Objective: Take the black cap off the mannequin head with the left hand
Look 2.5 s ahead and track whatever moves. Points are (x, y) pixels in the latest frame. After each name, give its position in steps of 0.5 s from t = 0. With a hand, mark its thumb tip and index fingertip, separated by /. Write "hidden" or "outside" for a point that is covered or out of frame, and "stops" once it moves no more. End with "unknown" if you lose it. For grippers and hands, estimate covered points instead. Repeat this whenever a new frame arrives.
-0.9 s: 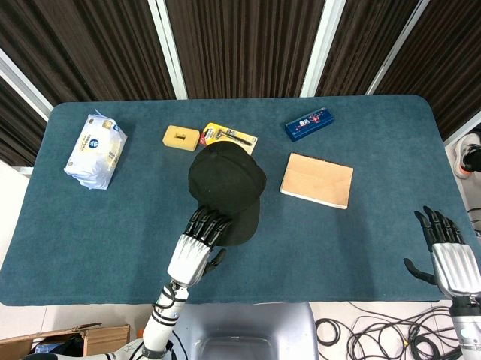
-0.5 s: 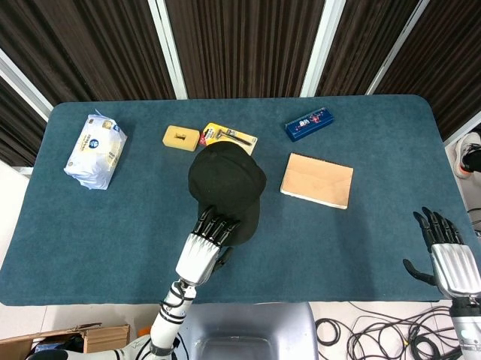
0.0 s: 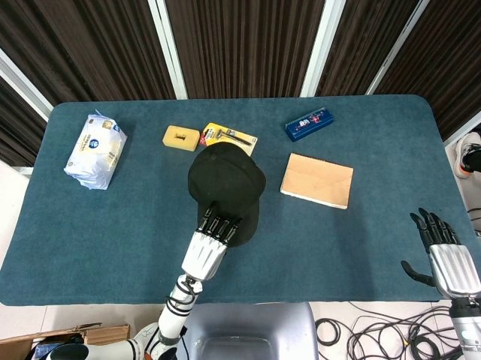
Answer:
black cap: (227, 193) (220, 186) (221, 182) (204, 159) (156, 170) (125, 190)
left robot hand: (232, 240)/(241, 220) (222, 232)/(230, 221) (222, 227)/(229, 218) (206, 202)/(212, 193) (163, 209)/(168, 201) (134, 223)/(140, 216)
right robot hand: (402, 261)/(411, 214) (400, 263)/(407, 214) (398, 263)/(406, 216) (398, 264)/(404, 216) stops

